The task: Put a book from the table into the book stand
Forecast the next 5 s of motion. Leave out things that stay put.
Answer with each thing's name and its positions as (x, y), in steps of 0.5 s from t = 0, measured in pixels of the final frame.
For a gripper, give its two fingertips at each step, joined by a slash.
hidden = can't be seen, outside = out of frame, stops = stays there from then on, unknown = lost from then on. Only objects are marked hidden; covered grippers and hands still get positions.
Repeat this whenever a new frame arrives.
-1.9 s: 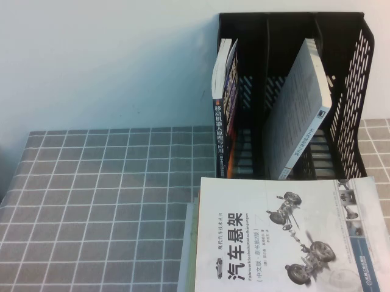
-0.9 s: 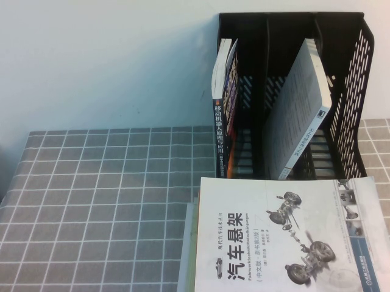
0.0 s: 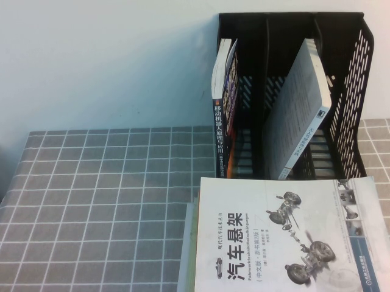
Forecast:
white car suspension book: (292, 240) (292, 240) (292, 240) (292, 240) (292, 240) (290, 240) (278, 240) (266, 239) (249, 239) (241, 238) (240, 238)
robot's left gripper: outside outside outside outside outside (89, 252)/(89, 252) (162, 228)/(162, 228) (167, 210)/(167, 210) (168, 188)/(169, 187) (141, 216)/(153, 198) (148, 246)/(160, 225)
robot's right gripper: outside outside outside outside outside outside outside (378, 237)/(378, 237) (336, 244)/(336, 244) stops

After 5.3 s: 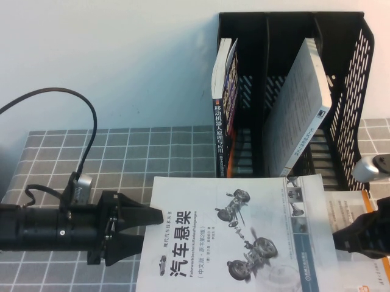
white car suspension book: (239, 238) (235, 237) (226, 236) (218, 230) (208, 147) (314, 64) (320, 68) (310, 73) (311, 81) (318, 103) (341, 104)
light grey book with pale blue spine: (297, 109) (297, 109) (297, 109) (297, 109) (297, 109) (296, 109) (284, 109) (276, 109) stops
robot's left gripper: (157, 242)/(166, 219) (161, 238)/(167, 221) (160, 239)/(167, 220) (162, 221)/(164, 216) (161, 115)/(164, 110) outside (303, 27)/(310, 21) (279, 2)/outside (300, 15)/(309, 11) (315, 66)/(323, 63) outside
robot's right gripper: (332, 241)/(332, 241) (328, 237)/(328, 237) (312, 238)/(312, 238) (327, 225)/(327, 225) outside outside outside outside outside outside outside

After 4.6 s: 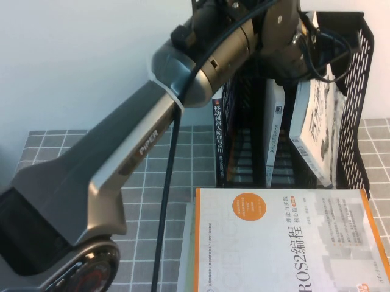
white car suspension book: (318, 106) (344, 103) (352, 105) stops
robot's left gripper: (317, 69)/(326, 67) outside outside outside (281, 40)/(281, 40) (285, 68)/(285, 68) (140, 96)/(140, 96) outside outside outside outside

